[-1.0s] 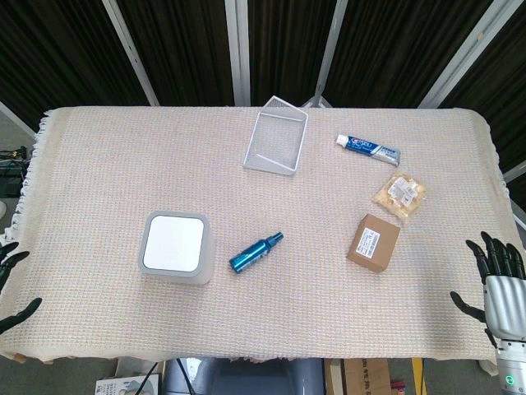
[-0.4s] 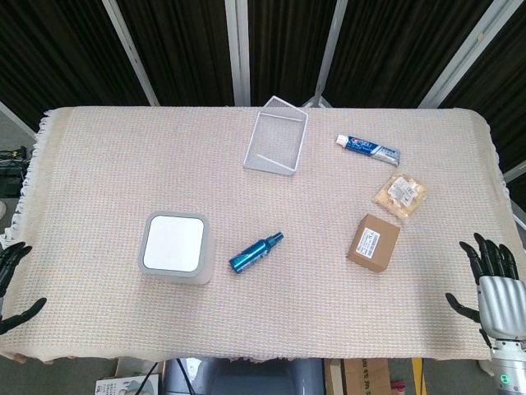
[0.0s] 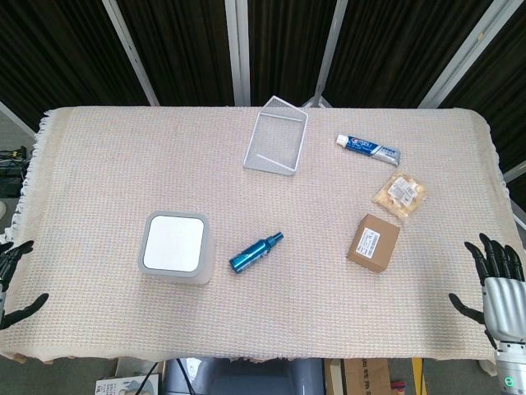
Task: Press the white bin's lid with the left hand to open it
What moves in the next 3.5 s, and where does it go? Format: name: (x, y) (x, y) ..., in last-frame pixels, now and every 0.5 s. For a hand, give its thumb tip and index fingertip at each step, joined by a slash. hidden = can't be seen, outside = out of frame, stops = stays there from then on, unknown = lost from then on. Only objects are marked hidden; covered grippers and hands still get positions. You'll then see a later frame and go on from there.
left robot hand: (48, 295)/(33, 242) (76, 260)/(93, 234) (130, 267)/(150, 246) (147, 272)/(167, 252) (156, 276)/(176, 256) (155, 276)/(172, 257) (129, 278)/(143, 251) (76, 305)/(81, 268)

